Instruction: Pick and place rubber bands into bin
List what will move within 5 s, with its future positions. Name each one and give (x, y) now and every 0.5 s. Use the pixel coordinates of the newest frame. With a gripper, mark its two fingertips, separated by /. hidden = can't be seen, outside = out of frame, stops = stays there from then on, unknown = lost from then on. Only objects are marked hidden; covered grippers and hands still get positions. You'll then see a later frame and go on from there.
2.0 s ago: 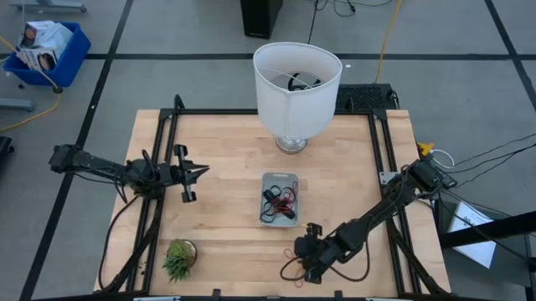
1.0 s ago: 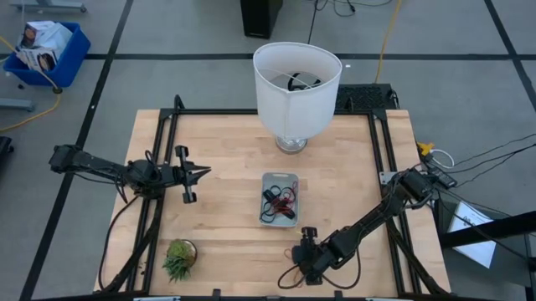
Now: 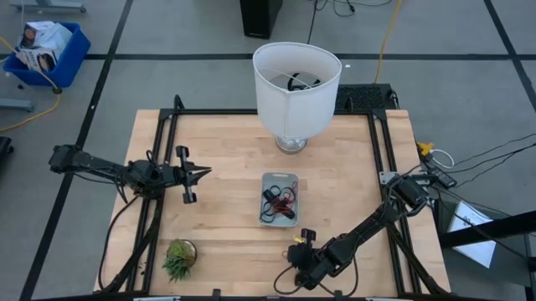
red rubber band: (293, 267) hidden (311, 219) (318, 205) (321, 195) (316, 186) (286, 193) (284, 196) (283, 200) stops
robot's right gripper: (298, 254)/(299, 251) (300, 254)/(300, 254) (301, 223)/(301, 223) (319, 196)/(319, 196) (324, 186)/(324, 186) (318, 179)/(318, 179) (285, 184)/(285, 184) (284, 193)/(284, 193) (283, 195)/(282, 185) (281, 196)/(281, 182) (285, 183)/(285, 183)

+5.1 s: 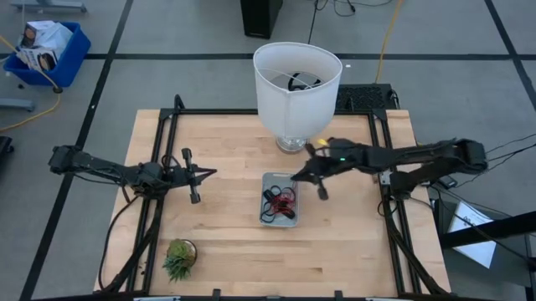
robot's left gripper: (217, 170)/(217, 171) (214, 173)/(214, 173) (215, 173)/(215, 174) (208, 181)/(208, 181) (196, 168)/(196, 168) (205, 180)/(205, 180) (207, 183)/(207, 183) stops
robot's right gripper: (290, 179)/(290, 179) (322, 181)/(322, 181) (332, 180)/(332, 180) (340, 180)/(340, 180) (347, 179)/(347, 179) (340, 185)/(340, 185) stops

